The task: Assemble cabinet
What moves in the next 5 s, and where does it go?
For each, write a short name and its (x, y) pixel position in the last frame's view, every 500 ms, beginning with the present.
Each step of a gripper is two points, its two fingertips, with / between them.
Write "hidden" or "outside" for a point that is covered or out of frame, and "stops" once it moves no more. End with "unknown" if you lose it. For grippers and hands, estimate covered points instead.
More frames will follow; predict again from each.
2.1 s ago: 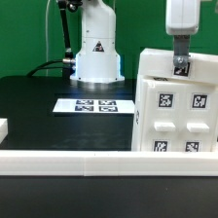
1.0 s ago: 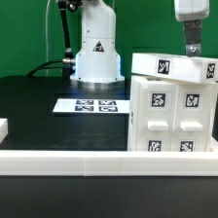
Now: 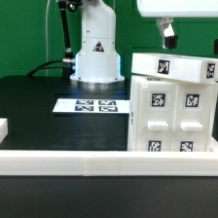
white cabinet top block: (175, 67) (175, 67) (175, 67) (175, 67) (176, 67) (177, 67) (179, 67) (180, 68) (177, 68) (178, 68) (180, 68)
white two-door cabinet body: (172, 118) (172, 118) (172, 118) (172, 118) (173, 117) (173, 117) (174, 117) (176, 117) stops
gripper: (173, 48)/(216, 53) (163, 51)/outside (163, 54)/(215, 54) (166, 56)/(203, 54) (168, 62)/(206, 60) (168, 69)/(197, 67) (167, 69)/(196, 68) (163, 68)/(201, 70) (160, 68)/(197, 71) (162, 68)/(192, 72) (168, 67)/(182, 71)

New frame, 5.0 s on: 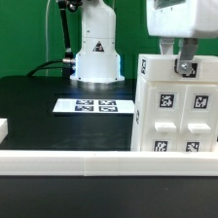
white cabinet top block: (180, 68) (179, 69) (174, 71) stops
white two-door cabinet body: (177, 118) (177, 118) (170, 118) stops
gripper: (168, 67)/(182, 71) (180, 66)/(175, 71) (186, 65)/(180, 71) (189, 60)/(186, 64) (184, 61)/(193, 65) (188, 51)/(200, 51) (180, 50)/(209, 48) (155, 56)/(210, 51) (149, 57)/(206, 53) (156, 57)/(198, 58) (162, 53)/(182, 55)

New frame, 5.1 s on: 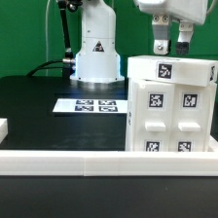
white cabinet top block: (173, 71) (173, 71) (173, 71) (174, 70) (175, 70) (175, 70) (173, 71) (176, 70) (178, 70) (178, 69) (175, 70)
white two-door cabinet body: (170, 118) (170, 118) (170, 118) (170, 118) (170, 118) (171, 118) (172, 118) (175, 118) (176, 117) (174, 117) (172, 117)
gripper: (163, 53)/(179, 54) (167, 62)/(184, 60) (163, 68)/(182, 65) (166, 67)/(180, 65) (160, 66)/(185, 66) (155, 64)/(191, 68) (157, 64)/(194, 69) (163, 64)/(193, 69) (171, 63)/(185, 68) (177, 62)/(178, 68) (178, 63)/(181, 70)

